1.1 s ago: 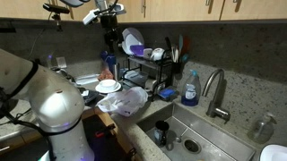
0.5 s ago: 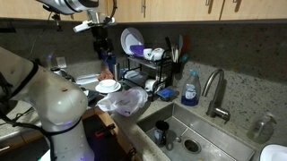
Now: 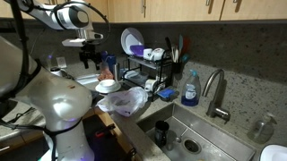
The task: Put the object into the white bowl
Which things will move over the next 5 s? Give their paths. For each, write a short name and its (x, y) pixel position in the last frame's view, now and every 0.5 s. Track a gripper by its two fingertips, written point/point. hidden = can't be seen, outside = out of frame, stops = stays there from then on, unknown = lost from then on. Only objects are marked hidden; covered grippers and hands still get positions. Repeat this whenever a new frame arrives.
gripper: (98, 70)/(88, 68) (97, 72)/(86, 71) (94, 75)/(82, 74) (87, 86)/(75, 84) (86, 92)/(74, 90) (91, 92)/(79, 91) (90, 93)/(82, 92) (85, 92)/(84, 92) (86, 89)/(85, 89) (86, 89)/(80, 89) (86, 91)/(77, 90)

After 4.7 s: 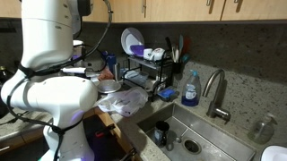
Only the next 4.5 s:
small white object: hidden hidden hidden hidden hidden hidden (98, 82) (102, 82) (105, 83) (107, 84)
gripper: (86, 89)/(77, 89) (86, 92)/(77, 92) (86, 95)/(77, 94) (83, 95)/(80, 95) (84, 93)/(83, 93) (92, 83)/(92, 83) (97, 79)/(97, 79) (102, 79)/(102, 79) (106, 79)/(102, 79) (105, 74)/(97, 74)

